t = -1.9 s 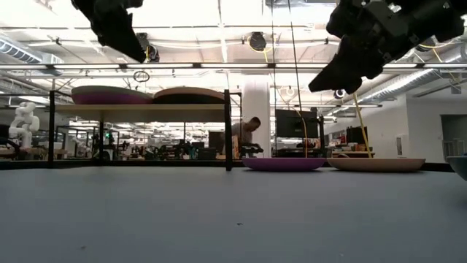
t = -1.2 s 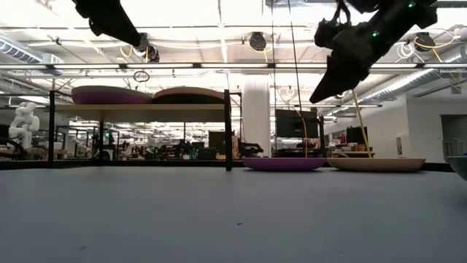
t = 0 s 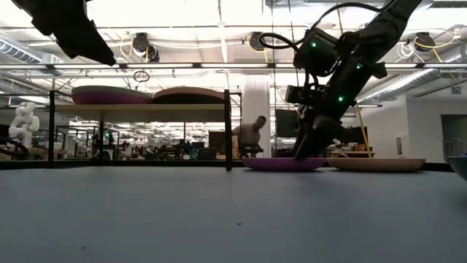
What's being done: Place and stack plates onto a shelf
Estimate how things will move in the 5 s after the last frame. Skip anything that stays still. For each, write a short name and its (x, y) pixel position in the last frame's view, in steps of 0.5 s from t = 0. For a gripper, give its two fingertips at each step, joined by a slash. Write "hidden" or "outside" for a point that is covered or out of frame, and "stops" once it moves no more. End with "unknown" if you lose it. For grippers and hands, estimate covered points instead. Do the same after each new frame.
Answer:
purple plate: (284, 164) (284, 164) (289, 162) (291, 156) (284, 121) (277, 82) (239, 45) (208, 47) (201, 71) (201, 82) (199, 83)
robot's right gripper: (296, 160)/(293, 154) (301, 164)/(299, 161) (303, 166)/(302, 165) (298, 157)/(298, 157) (293, 123)/(293, 123) (275, 80)/(275, 80) (234, 42)/(234, 42) (203, 46)/(203, 46) (196, 72)/(196, 72) (196, 81)/(196, 81) (197, 83)/(197, 83)

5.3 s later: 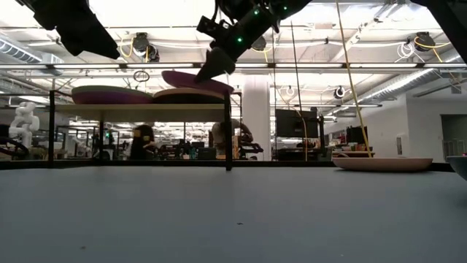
purple plate: (198, 83) (193, 87) (191, 90) (189, 92) stops
robot's left gripper: (118, 56)/(115, 49) (118, 56)/(115, 48) (119, 55)/(115, 48) (119, 55)/(115, 48) (118, 56)/(115, 48) (114, 73)/(110, 68) (89, 79)/(83, 70) (38, 110)/(13, 94) (4, 148)/outside (6, 156)/outside outside
robot's right gripper: (195, 82)/(195, 82) (193, 90)/(193, 90) (191, 88)/(191, 87) (192, 89)/(193, 85) (208, 52)/(210, 52) (284, 49)/(282, 55) (328, 68)/(325, 76) (353, 82)/(346, 90) (355, 76)/(348, 85) stops

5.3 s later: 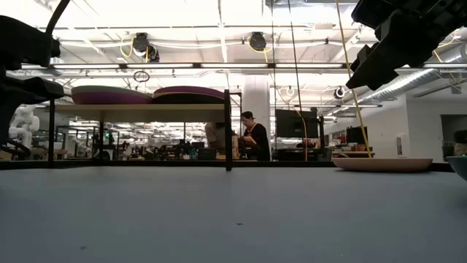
pale green plate: hidden (1, 162) (3, 158) (65, 112) (127, 67) (159, 42) (146, 48) (133, 54) (122, 69) (111, 87) (111, 90)
robot's left gripper: outside outside outside (75, 86)/(74, 86) (131, 53)/(131, 52) (141, 29)/(141, 29) (118, 31)/(118, 31) (98, 49)/(99, 48) (88, 71)/(88, 71) (78, 77)/(82, 77) (76, 78)/(80, 78)
robot's right gripper: (356, 76)/(348, 85) (360, 75)/(351, 84) (359, 75)/(350, 84) (358, 74)/(349, 83) (357, 76)/(346, 83) (345, 61)/(335, 64) (341, 50)/(332, 54) stops

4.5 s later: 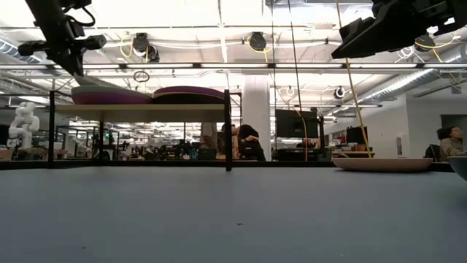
robot's left gripper: (78, 77)/(82, 77) (76, 78)/(80, 78) (74, 83)/(78, 83) (74, 86)/(74, 86) (71, 88)/(72, 88) (77, 81)/(78, 81) (89, 57)/(89, 57) (123, 47)/(123, 47) (138, 31)/(138, 31) stops
robot's right gripper: (342, 52)/(333, 55) (342, 52)/(333, 55) (342, 52)/(333, 55) (342, 52)/(333, 55) (342, 52)/(333, 55) (341, 52)/(332, 56) (330, 82)/(329, 83) (349, 117)/(351, 118) (405, 123)/(402, 130) outside outside

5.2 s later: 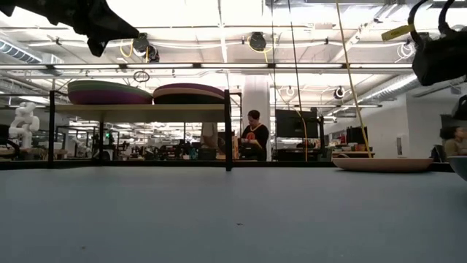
dark teal plate: (461, 167) (461, 167) (457, 128) (404, 55) (337, 22) (272, 24) (230, 36) (210, 40) (201, 42) (197, 49) (196, 62)
robot's right gripper: outside outside outside (414, 83)/(414, 84) (342, 59)/(342, 59) (281, 48)/(281, 48) (249, 53)/(249, 53) (232, 55)/(232, 55) (223, 54)/(223, 54) (225, 62)/(225, 62) (223, 78)/(223, 78)

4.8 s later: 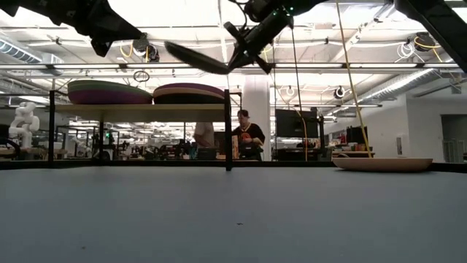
dark teal plate: (197, 58) (194, 68) (191, 79) (190, 86) stops
robot's left gripper: (140, 36)/(140, 35) (140, 37)/(139, 36) (140, 37)/(139, 36) (138, 40)/(138, 39) (138, 41)/(138, 40) stops
robot's right gripper: (227, 70)/(227, 70) (221, 87)/(221, 87) (221, 92)/(221, 93) (219, 94)/(221, 95) (217, 65)/(222, 71) (214, 63)/(214, 64) (225, 80)/(225, 80) (225, 79)/(225, 79) (279, 72)/(279, 72) (351, 119)/(353, 120) (360, 139)/(369, 138)

